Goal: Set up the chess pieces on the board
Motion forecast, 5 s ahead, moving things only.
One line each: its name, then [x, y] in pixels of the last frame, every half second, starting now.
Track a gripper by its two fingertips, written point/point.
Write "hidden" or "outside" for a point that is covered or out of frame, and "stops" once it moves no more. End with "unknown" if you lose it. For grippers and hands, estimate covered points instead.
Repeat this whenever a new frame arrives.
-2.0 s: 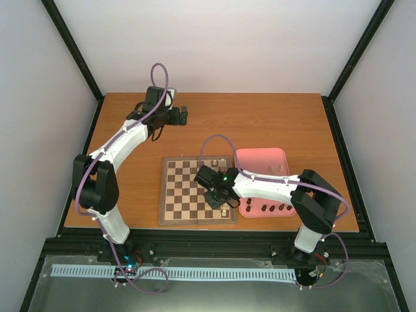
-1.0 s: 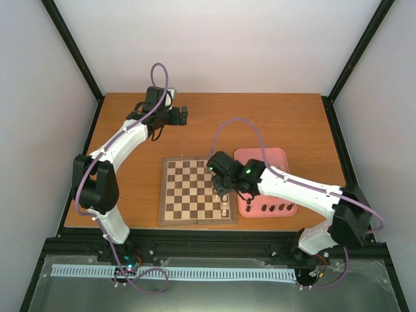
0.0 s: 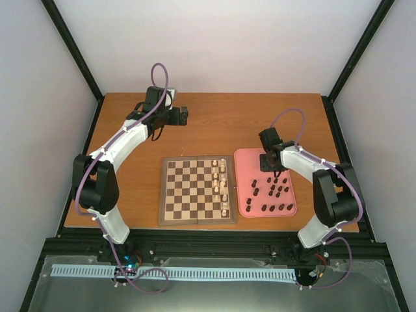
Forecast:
robot's right gripper: [268, 166]/[276, 166] [270, 169]/[274, 169] [269, 164]/[271, 164] [224, 180]/[226, 179] [214, 204]/[216, 203] [213, 207]/[215, 205] [214, 206]/[216, 205] [215, 205]/[216, 204] [215, 205]/[217, 203] [214, 205]/[218, 203] [211, 194]/[220, 188]

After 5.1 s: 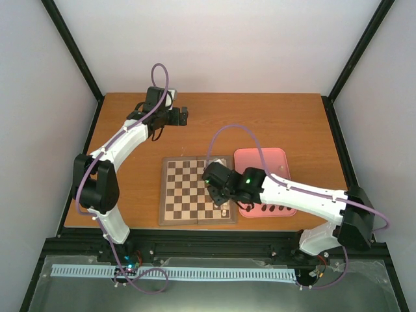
robot's right gripper: [213, 191]/[222, 185] [272, 162]/[283, 163] [276, 168]/[286, 169] [279, 169]/[283, 169] [277, 164]/[279, 164] [230, 188]/[232, 187] [219, 210]/[220, 209] [214, 211]/[216, 210] stops

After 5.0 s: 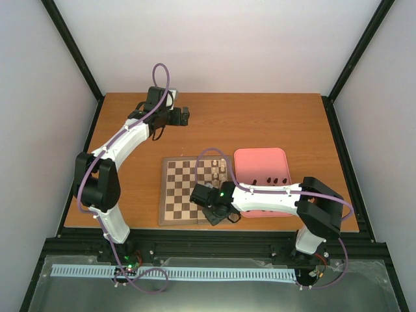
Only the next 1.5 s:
robot's right gripper: [215, 214]/[217, 212] [214, 216]/[219, 212] [206, 210]/[217, 202] [219, 181]/[244, 172]

